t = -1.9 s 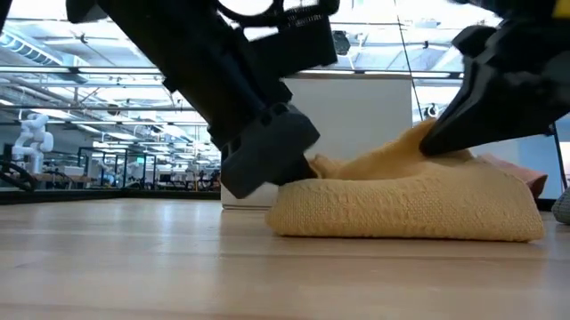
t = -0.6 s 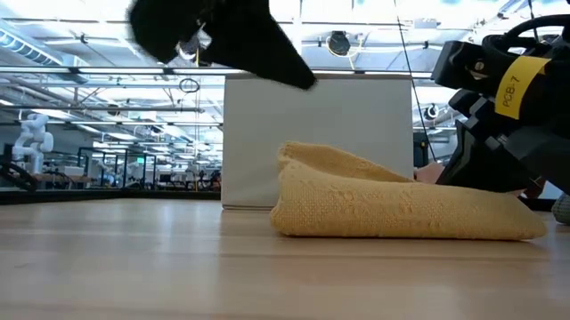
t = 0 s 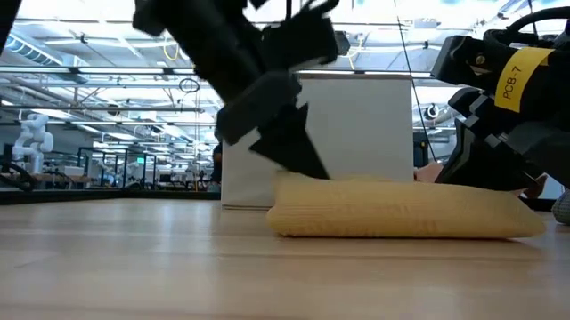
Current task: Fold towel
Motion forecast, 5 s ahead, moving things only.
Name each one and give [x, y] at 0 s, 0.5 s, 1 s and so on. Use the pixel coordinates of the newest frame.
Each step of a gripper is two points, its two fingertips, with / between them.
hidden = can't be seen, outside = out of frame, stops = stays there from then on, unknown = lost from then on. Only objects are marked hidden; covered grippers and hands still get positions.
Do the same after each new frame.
yellow towel: [403, 207] [383, 206] [387, 208] [388, 208] [388, 207] [404, 191] [435, 162] [443, 133] [441, 125] [439, 120] [437, 120]
left gripper: [326, 183]/[328, 179] [307, 196]/[312, 191] [309, 175]/[321, 164] [287, 171]/[310, 148] [289, 220]/[310, 185] [303, 199]/[316, 167] [316, 132]/[323, 114] [316, 78]/[323, 64] [286, 65]/[298, 50] [266, 58]/[279, 43] [254, 60]/[269, 44]
right gripper: [429, 190]/[435, 196] [421, 174]/[427, 179] [468, 136]/[531, 159] [454, 178]/[509, 219] [453, 195]/[476, 231] [495, 173]/[498, 198] [557, 121]/[558, 137] outside outside outside outside

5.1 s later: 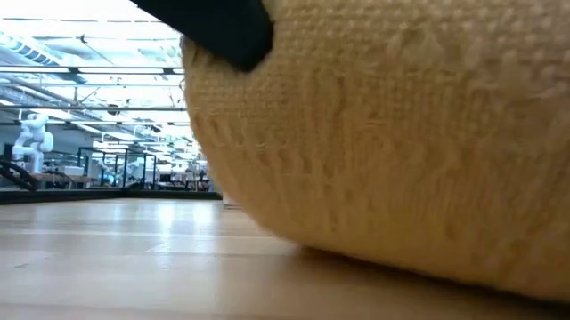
yellow towel: [436, 120] [428, 120] [449, 123] [469, 129] [476, 138] [476, 143] [473, 148] [482, 157] [487, 163] [489, 169] [499, 178]
left gripper: [253, 60]/[267, 44] [241, 60]/[256, 44] [296, 24]/[306, 17] [349, 27]/[355, 23] [371, 67]/[377, 58] [372, 76]/[378, 67] [367, 88]/[372, 81] [370, 111]/[374, 104] [377, 141]/[380, 133] [384, 167]/[388, 158] [392, 164]/[396, 155]

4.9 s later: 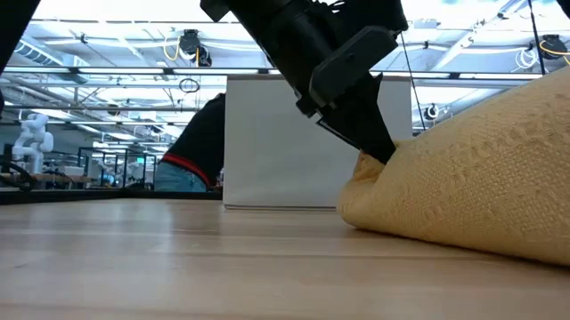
yellow towel: [499, 178] [501, 178] [503, 182] [506, 186] [509, 190] [511, 193] [511, 194] [511, 194] [510, 198] [503, 203] [498, 204]
left gripper: [392, 164]/[395, 155] [394, 164]/[397, 155] [414, 165]/[417, 156] [434, 166]/[438, 157] [454, 167]/[458, 158] [460, 175]/[464, 166] [463, 175]/[467, 166] [463, 175]/[467, 166] [462, 176]/[465, 167] [456, 177]/[458, 168] [441, 178]/[447, 170]
right gripper: outside outside outside outside outside outside outside outside [534, 153]/[563, 166] [568, 163]/[568, 175] [568, 174]/[568, 183]

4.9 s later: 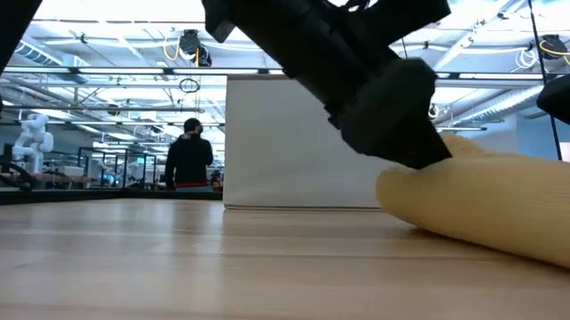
yellow towel: [499, 203] [495, 208] [490, 203] [490, 203] [490, 203] [491, 205] [494, 206] [497, 206] [479, 189] [430, 147] [372, 58]
left gripper: [447, 174]/[452, 165] [417, 196]/[426, 187] [425, 176]/[431, 168] [431, 152]/[436, 147] [419, 167]/[424, 160] [442, 198]/[439, 187] [454, 219]/[452, 198] [460, 233]/[462, 200] [444, 208]/[449, 173] [397, 122]/[399, 102] [346, 35]/[350, 29]
right gripper: [568, 173]/[568, 182] [568, 178]/[568, 187] [568, 173]/[568, 182] outside [487, 111]/[522, 113] [493, 168]/[525, 173] [498, 191]/[528, 197] [503, 191]/[533, 197] [506, 191]/[536, 197] outside outside

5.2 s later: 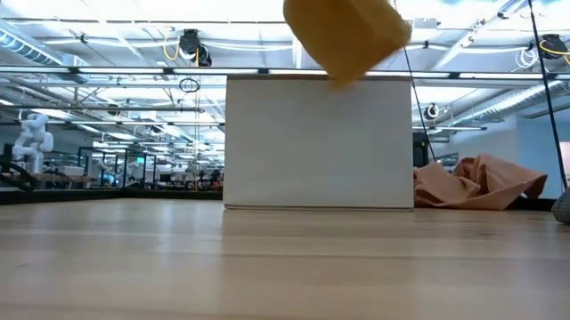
yellow towel: [347, 13] [310, 49] hidden hidden hidden hidden hidden hidden hidden hidden hidden
gray towel: [565, 208] [565, 208] [565, 208] [565, 208] [565, 208] [565, 208] [565, 208] [565, 208] [562, 206] [523, 209] [481, 215]
left gripper: [325, 0]/[330, 0] [301, 27]/[306, 18] [308, 92]/[313, 87] [304, 118]/[311, 112] [308, 108]/[315, 103] [316, 63]/[320, 60] outside [341, 31]/[347, 22] [320, 79]/[325, 56] [318, 78]/[320, 55] [315, 81]/[317, 57]
right gripper: outside outside outside outside outside outside outside outside outside [508, 199]/[522, 229] [463, 137]/[482, 156]

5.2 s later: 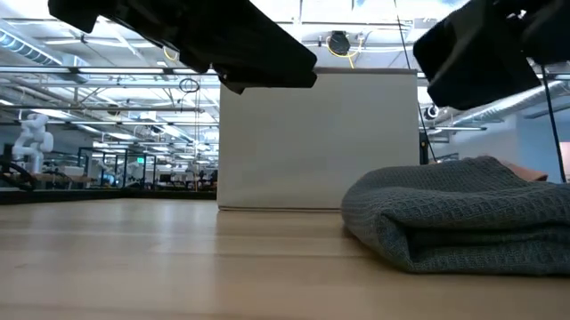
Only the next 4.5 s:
gray towel: [468, 218] [468, 218] [463, 216] [457, 214] [450, 208] [447, 208] [447, 213] [447, 219] stops
left gripper: [313, 83]/[314, 60] [306, 171]/[318, 159] [326, 180]/[335, 162] [346, 190]/[351, 164] [337, 201]/[342, 182] [319, 207]/[327, 193] [307, 207]/[320, 191] [296, 208]/[313, 188] [289, 219]/[314, 189] [289, 219]/[316, 188]
right gripper: [433, 96]/[456, 107] [543, 160]/[568, 164] [522, 172]/[543, 177] [500, 184]/[515, 190] [493, 176]/[504, 183] [500, 172]/[511, 179] [509, 179]/[522, 186] [518, 187]/[533, 194] [513, 185]/[527, 192] [501, 167]/[517, 176]

